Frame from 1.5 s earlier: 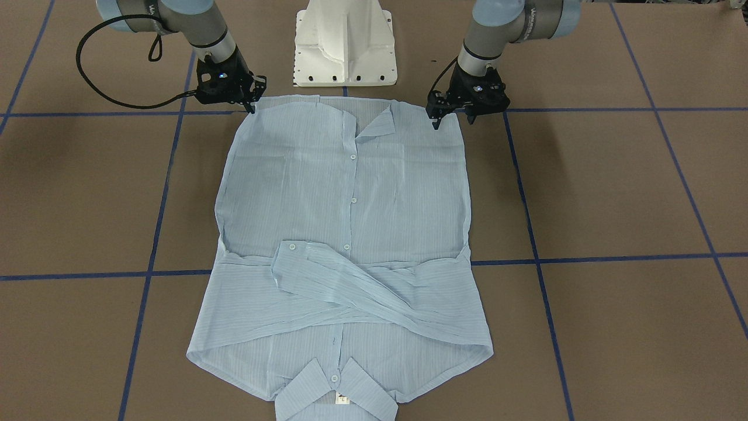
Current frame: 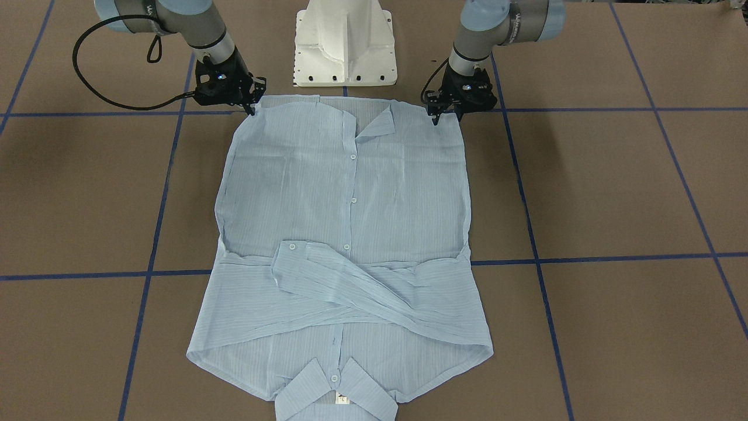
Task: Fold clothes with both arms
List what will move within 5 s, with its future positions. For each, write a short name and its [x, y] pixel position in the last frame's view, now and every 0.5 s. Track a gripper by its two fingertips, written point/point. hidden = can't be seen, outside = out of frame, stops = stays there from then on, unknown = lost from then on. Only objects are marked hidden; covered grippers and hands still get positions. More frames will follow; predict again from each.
light blue button-up shirt: [344, 256] [344, 256] [344, 256] [344, 255] [344, 255] [344, 270] [344, 292] [342, 299] [341, 305] stops
robot's left gripper: [455, 122]/[434, 125] [454, 123]/[436, 125] [445, 124]/[445, 124] [441, 115]/[441, 115] [448, 120]/[447, 120] [449, 140]/[449, 140] [462, 190]/[462, 190] [464, 263]/[464, 263] [480, 321]/[480, 321] [477, 327]/[477, 327] [480, 325]/[475, 326]
robot's right gripper: [252, 114]/[252, 114] [251, 115]/[251, 115] [251, 115]/[251, 115] [248, 117]/[248, 117] [234, 127]/[234, 127] [222, 161]/[222, 161] [191, 229]/[191, 229] [186, 287]/[186, 287] [169, 310]/[169, 310] [173, 314]/[173, 314] [188, 317]/[186, 317]

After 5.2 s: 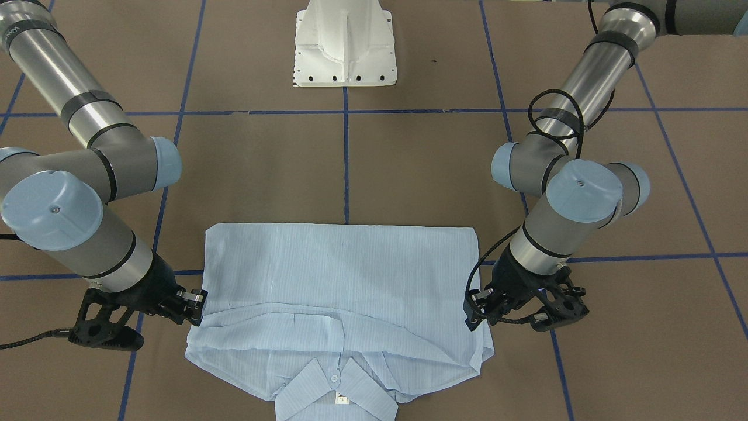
light blue button-up shirt: [340, 310] [340, 310] [340, 310] [340, 310] [340, 310] [340, 310] [322, 295] [286, 245] [266, 200] [264, 184] [264, 184]
robot's left gripper: [487, 323]/[472, 327] [504, 308]/[465, 316] [502, 306]/[462, 313] [501, 305]/[462, 312] [501, 305]/[461, 312] [504, 305]/[465, 312] [506, 304]/[467, 312] [511, 297]/[473, 303] [513, 288]/[475, 292] [475, 260]/[438, 262] [420, 213]/[384, 218]
robot's right gripper: [199, 321]/[183, 319] [224, 285]/[182, 285] [236, 234]/[196, 236] [232, 233]/[205, 234] [224, 235]/[203, 236] [216, 236]/[211, 236] [206, 209]/[206, 209] [184, 125]/[184, 125] [221, 45]/[219, 45] [255, 50]/[234, 55] [255, 81]/[220, 90]

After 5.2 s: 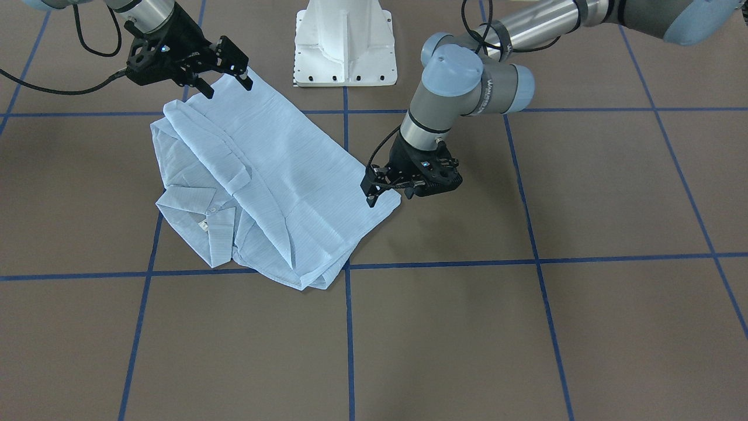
light blue button-up shirt: [264, 184] [264, 184] [264, 184] [264, 184] [275, 195] [300, 220] [325, 246] stops
robot's left gripper: [405, 198]/[370, 205] [398, 187]/[367, 195] [399, 190]/[373, 197] [392, 194]/[378, 198] [389, 203]/[389, 203] [425, 260]/[424, 260] [407, 337]/[406, 337] [432, 351]/[418, 355] [506, 313]/[463, 320] [500, 233]/[457, 237] [492, 209]/[450, 210]
robot's right gripper: [250, 89]/[214, 97] [247, 96]/[211, 103] [246, 97]/[210, 104] [244, 100]/[208, 107] [241, 102]/[205, 109] [233, 113]/[197, 118] [230, 122]/[194, 126] [237, 134]/[201, 137] [257, 144]/[219, 148] [291, 139]/[251, 144] [319, 134]/[281, 141]

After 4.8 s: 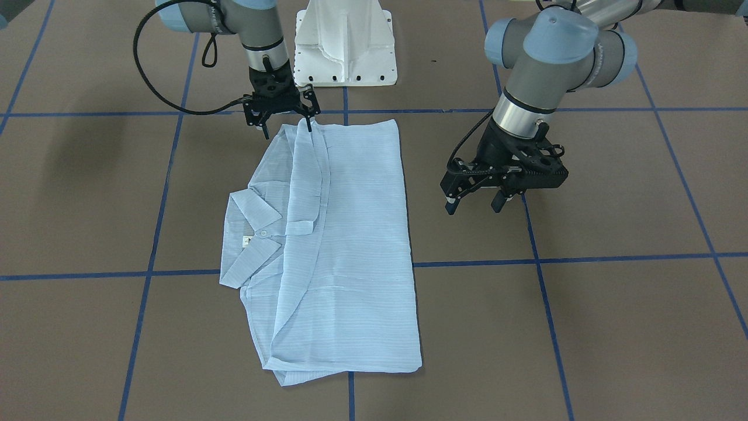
robot's left gripper: [493, 212]/[451, 213] [492, 209]/[450, 210] [492, 211]/[450, 212] [491, 212]/[449, 213] [479, 207]/[438, 209] [472, 204]/[431, 205] [470, 207]/[429, 207] [436, 178]/[399, 179] [400, 140]/[367, 145] [399, 134]/[369, 140] [400, 132]/[374, 138]
robot's right gripper: [308, 132]/[269, 139] [323, 136]/[286, 144] [324, 142]/[289, 149] [323, 143]/[288, 150] [298, 144]/[261, 151] [252, 141]/[214, 146] [250, 133]/[209, 140] [268, 125]/[227, 133] [280, 117]/[239, 124] stops

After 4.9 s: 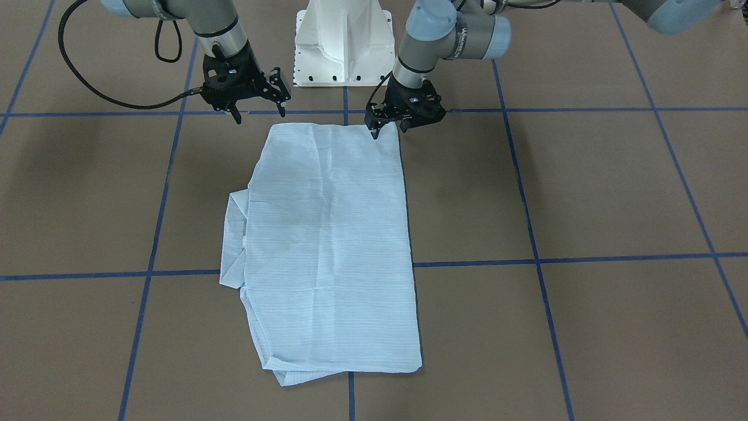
robot's left gripper: [400, 133]/[374, 138] [398, 130]/[375, 135] [392, 130]/[380, 133] [384, 129]/[384, 129] stops
robot's right gripper: [282, 116]/[242, 122] [282, 116]/[242, 123] [282, 116]/[241, 123] [282, 117]/[242, 122] [302, 121]/[266, 116] [304, 135]/[273, 121] [299, 136]/[269, 119] [304, 139]/[275, 122] stops

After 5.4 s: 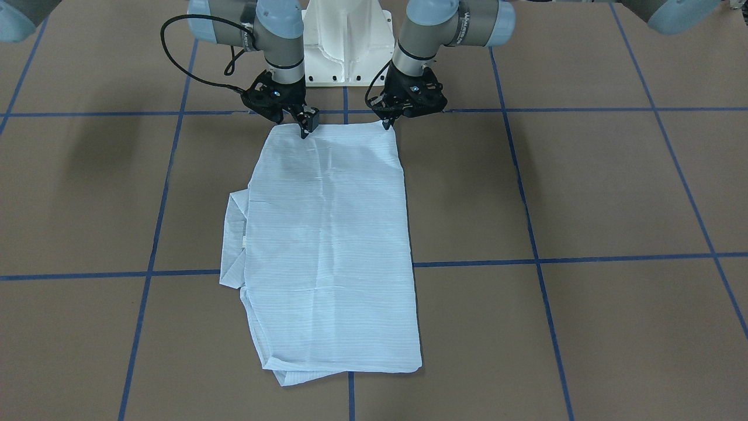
light blue button-up shirt: [327, 249] [327, 249] [327, 249] [327, 249] [329, 231] [331, 222] [333, 213] [334, 207] [335, 218] stops
robot's left gripper: [385, 129]/[385, 129] [387, 131]/[386, 131] [387, 132]/[387, 132] [385, 129]/[385, 129] [388, 97]/[388, 97] [394, 52]/[394, 52] [396, 79]/[396, 79] [404, 157]/[404, 157] [400, 204]/[400, 204] [404, 233]/[404, 233] [410, 241]/[409, 241]
robot's right gripper: [303, 137]/[281, 124] [301, 137]/[283, 126] [292, 137]/[290, 136] [298, 131]/[297, 131] [302, 107]/[301, 107] [307, 57]/[307, 56] [302, 84]/[302, 84] [299, 144]/[298, 144] [290, 211]/[290, 211] [303, 238]/[302, 238] [312, 252]/[312, 252]

